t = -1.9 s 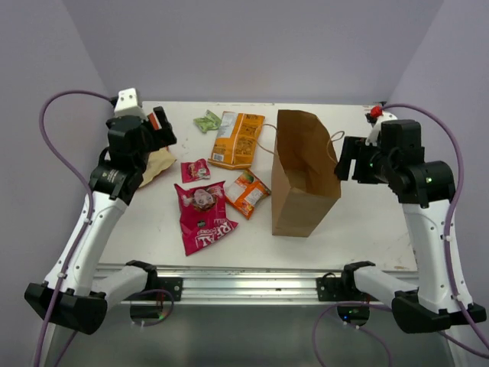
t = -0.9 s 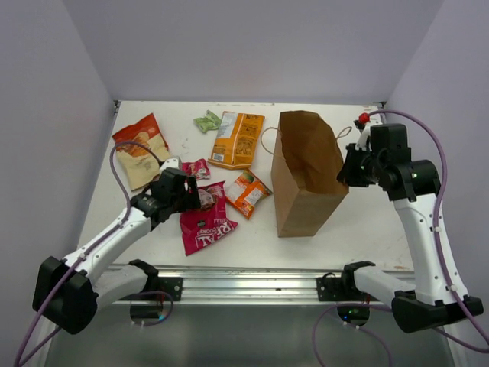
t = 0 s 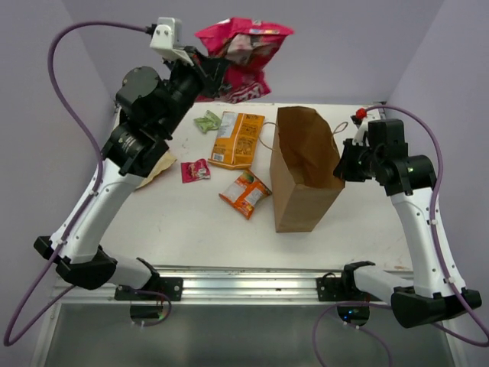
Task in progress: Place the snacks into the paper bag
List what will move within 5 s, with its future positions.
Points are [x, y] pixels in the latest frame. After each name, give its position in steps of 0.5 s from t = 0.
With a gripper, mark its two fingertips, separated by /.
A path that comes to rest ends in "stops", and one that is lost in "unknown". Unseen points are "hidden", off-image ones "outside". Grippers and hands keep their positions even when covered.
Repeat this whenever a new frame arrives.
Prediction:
large magenta crisp bag: [238, 60] [294, 120] [307, 157] [298, 169] [298, 169] [297, 169] [297, 169] [296, 169] hidden [307, 168] [307, 168]
cream and red chip bag: [144, 151] [144, 151] [144, 151] [144, 151] [143, 152] [143, 157] [216, 98] [305, 84] [317, 128] [298, 158] [293, 163]
robot's left gripper: [229, 57]/[229, 57] [311, 120]/[311, 120] [288, 87]/[315, 105] [127, 117]/[152, 109] [127, 157]/[147, 151] [137, 157]/[137, 157] [208, 91]/[208, 91] [307, 67]/[307, 67] [311, 123]/[311, 123] [237, 78]/[268, 82] [193, 158]/[216, 160]

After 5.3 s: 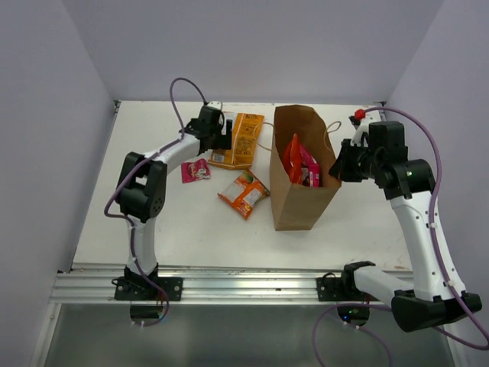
large yellow-orange chip bag: [237, 140] [233, 134] [250, 114] [301, 113] [299, 137] [301, 139] stops
small pink packet: [195, 171] [195, 171] [195, 171] hidden hidden [195, 171] [195, 171] hidden hidden [241, 33] [289, 95]
robot's left gripper: [204, 143]/[227, 144] [225, 145]/[225, 145] [235, 66]/[235, 66] [297, 121]/[297, 121] [310, 148]/[312, 150] [279, 95]/[311, 113] [190, 149]/[216, 150] [189, 168]/[213, 169] [194, 169]/[194, 169] [227, 79]/[227, 79] [300, 97]/[300, 97]

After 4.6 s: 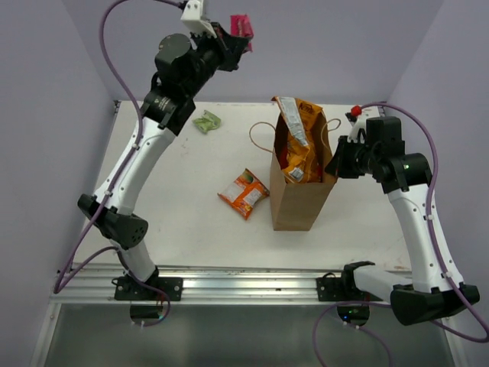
large yellow-orange chip bag: [300, 140] [301, 143] [302, 147] [300, 148] [298, 148] [299, 149] [299, 150] [300, 151] [300, 153] stops
small pink packet: [241, 33] [307, 119] [309, 137] [309, 146] [307, 146] [308, 148] [309, 149] [309, 149] [309, 149] hidden hidden
small orange snack bag: [244, 193] [244, 193] [244, 193] [244, 193] [244, 193] [246, 194] [237, 182] [259, 129] [300, 116] [311, 155] [310, 156]
robot's left gripper: [247, 39]/[247, 39] [305, 130]/[305, 130] [308, 155]/[308, 155] [297, 124]/[322, 138] [212, 137]/[241, 141] [232, 179]/[255, 186] [246, 185]/[246, 185] [234, 93]/[235, 93] [311, 133]/[311, 133] [295, 121]/[320, 137] [180, 80]/[208, 75]

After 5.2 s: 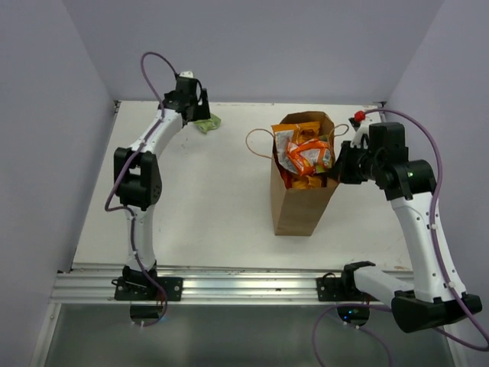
brown paper bag: [303, 174] [301, 173] [298, 168] [297, 167] [296, 167] [296, 167] [295, 167] [293, 167] stops
cream and red chip bag: [289, 174] [287, 172] [285, 168] [284, 167] [283, 167] [283, 167] [282, 167] [280, 168] [279, 168] hidden [277, 172]
large yellow-orange chip bag: [299, 154] [296, 153] [292, 148] [290, 148] [290, 148] [289, 148] [288, 148] [287, 148] [287, 149] stops
small orange snack bag: [309, 156] [307, 154] [303, 148] [302, 148] [300, 148] [300, 148] [298, 148] [296, 148] [296, 149] [296, 156] [295, 155]
small green packet: [207, 122] [207, 122] [209, 120] [209, 115] [209, 114] [209, 115] hidden [211, 103] [238, 66] [288, 140] [296, 150]
robot's left gripper: [180, 117]/[204, 114] [189, 111]/[212, 108] [194, 126]/[214, 125] [200, 123]/[200, 123] [198, 124]/[198, 124] [198, 102]/[219, 100] [202, 116]/[219, 116] [207, 114]/[207, 114] [235, 67]/[235, 67] [286, 157]/[286, 157] [277, 111]/[303, 125]
robot's right gripper: [329, 174]/[330, 174] [327, 169]/[327, 169] [324, 162]/[324, 162] [322, 162]/[323, 162] [322, 162]/[322, 162] [321, 162]/[321, 162] [320, 161]/[320, 161] [318, 163]/[318, 163] [316, 164]/[316, 164] [316, 168]/[316, 168] [318, 171]/[318, 171]

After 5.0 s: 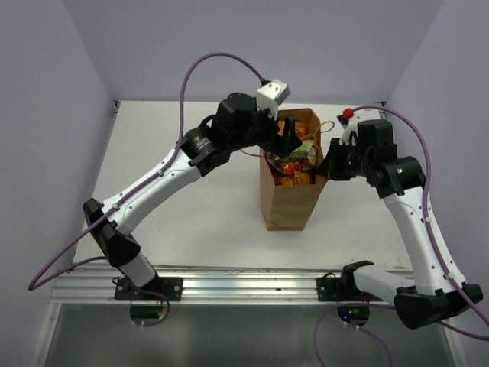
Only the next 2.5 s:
brown paper bag: [292, 170] [292, 170] [290, 170] [251, 171] [247, 187] [248, 193]
cream and red chip bag: [277, 172] [277, 172] [273, 169] [236, 161] [229, 182] [226, 191]
large yellow-orange chip bag: [289, 152] [289, 152] [287, 151] [252, 148] [245, 170] [242, 180]
small orange snack bag: [295, 155] [295, 155] [293, 157] [258, 154] [252, 169] [251, 175]
small green packet: [296, 150] [295, 150] [287, 154] [253, 149] [253, 167] [254, 175]
robot's left gripper: [280, 127]/[301, 141] [249, 129]/[279, 138] [263, 159]/[263, 159] [232, 147]/[232, 147] [206, 174]/[234, 179] [118, 99]/[159, 89]
robot's right gripper: [318, 171]/[318, 171] [318, 171]/[318, 171] [316, 172]/[316, 172] [279, 171]/[279, 171] [265, 187]/[273, 184] [315, 129]/[330, 128]

